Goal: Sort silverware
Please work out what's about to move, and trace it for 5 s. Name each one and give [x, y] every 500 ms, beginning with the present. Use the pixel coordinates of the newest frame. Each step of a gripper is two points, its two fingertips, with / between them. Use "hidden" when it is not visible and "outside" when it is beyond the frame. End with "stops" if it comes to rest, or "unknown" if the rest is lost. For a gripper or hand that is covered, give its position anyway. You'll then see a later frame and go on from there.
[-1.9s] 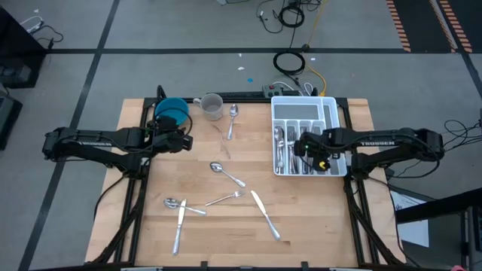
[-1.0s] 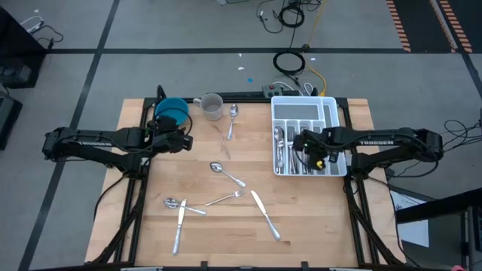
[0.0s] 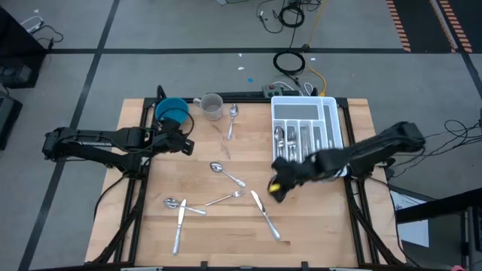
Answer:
silver table knife: [265, 215] [265, 215] [268, 214] [271, 214] [271, 214] [272, 213] [271, 213] [272, 206] [287, 159] [303, 132] [306, 142]
robot's right gripper: [268, 187]/[272, 183] [261, 223]/[267, 218] [259, 225]/[265, 218] [262, 222]/[269, 216] [268, 219]/[274, 214] [275, 220]/[276, 220] [272, 221]/[272, 220] [275, 212]/[275, 212] [288, 167]/[288, 167] [308, 125]/[308, 125] [304, 141]/[304, 141]

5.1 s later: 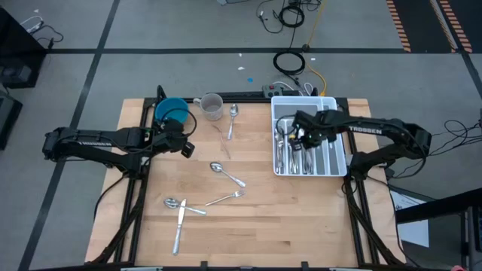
silver fork: [222, 141] [222, 141] [222, 141] [222, 141] hidden hidden hidden hidden hidden hidden [281, 139]
robot's left gripper: [184, 130]/[189, 134] [186, 129]/[192, 133] [186, 129]/[192, 133] [199, 132]/[204, 136] [223, 143]/[224, 150] [228, 140]/[225, 146] [223, 137]/[219, 142] [226, 141]/[221, 145] [221, 143]/[221, 143] [249, 140]/[249, 140] [274, 139]/[274, 139]
robot's right gripper: [305, 146]/[305, 146] [306, 153]/[306, 153] [302, 152]/[308, 152] [294, 131]/[300, 131] [301, 116]/[307, 113] [311, 120]/[317, 115] [315, 118]/[320, 113] [315, 117]/[320, 112] [315, 117]/[320, 112] [324, 120]/[329, 115] [347, 127]/[352, 122]

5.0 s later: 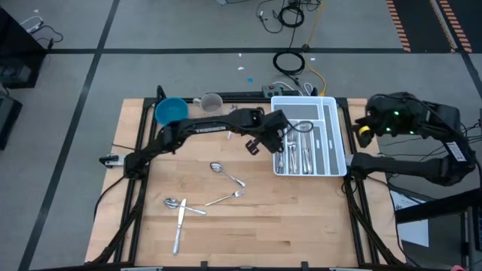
silver fork: [281, 139] [291, 151] stops
robot's left gripper: [274, 139]/[274, 139] [295, 146]/[295, 146] [291, 155]/[291, 155] [295, 150]/[292, 151] [296, 129]/[294, 131] [235, 98]/[237, 99] [232, 119]/[234, 122] [196, 111]/[199, 113] [160, 93]/[162, 95] [150, 88]/[152, 91] [146, 87]/[148, 90]
robot's right gripper: [347, 127]/[352, 122] [350, 133]/[355, 130] [340, 141]/[345, 138] [333, 146]/[338, 142] [331, 145]/[337, 140] [330, 129]/[337, 126] [299, 146]/[302, 142] [256, 175]/[256, 166] [232, 188]/[231, 178] [229, 196]/[227, 186] [226, 195]/[224, 188]

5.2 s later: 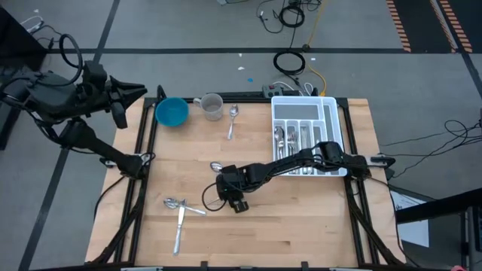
silver fork: [227, 197] [225, 195] hidden [291, 133] [292, 138] [292, 146] [293, 151] stops
robot's left gripper: [146, 87]/[148, 90] [146, 87]/[148, 90] [146, 87]/[148, 90] [146, 87]/[147, 90] [144, 85]/[147, 88] [143, 79]/[145, 83] [139, 74]/[142, 77] [139, 74]/[142, 77] [183, 130]/[184, 134] [176, 176]/[176, 179] [183, 194]/[183, 197]
robot's right gripper: [227, 196]/[225, 192] [226, 193]/[226, 193] [254, 163]/[254, 163] [294, 123]/[294, 123] [308, 121]/[308, 121] [297, 136]/[297, 136] [295, 150]/[295, 150] [293, 151]/[290, 151] [279, 135]/[275, 131] [282, 123]/[280, 116] [288, 129]/[286, 122]

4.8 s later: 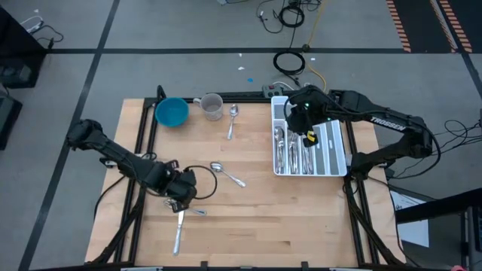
robot's left gripper: [184, 186]/[185, 189] [180, 203]/[180, 206] [184, 201]/[184, 204] [179, 202]/[179, 206] [177, 205]/[177, 211] [180, 199]/[180, 207] [181, 198]/[181, 207] [178, 203]/[177, 212] [179, 201]/[178, 209] [180, 205]/[180, 205] [181, 203]/[181, 203]

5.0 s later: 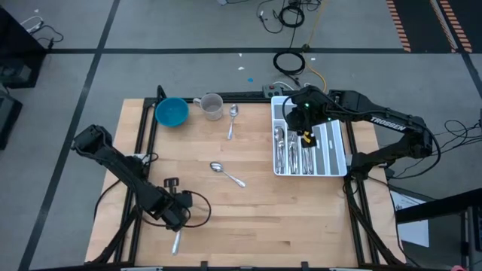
silver spoon: hidden hidden [260, 133] [269, 140] [279, 147] stops
robot's left gripper: [181, 203]/[181, 203] [210, 172]/[210, 172] [247, 124]/[247, 124] [274, 133]/[274, 133] [280, 146]/[280, 146] [280, 147]/[279, 148] [280, 147]/[278, 149] [278, 146]/[276, 147] [279, 143]/[278, 145] [280, 143]/[276, 147] [278, 136]/[275, 140]
robot's right gripper: [288, 129]/[287, 122] [299, 130]/[297, 123] [312, 119]/[312, 112] stops

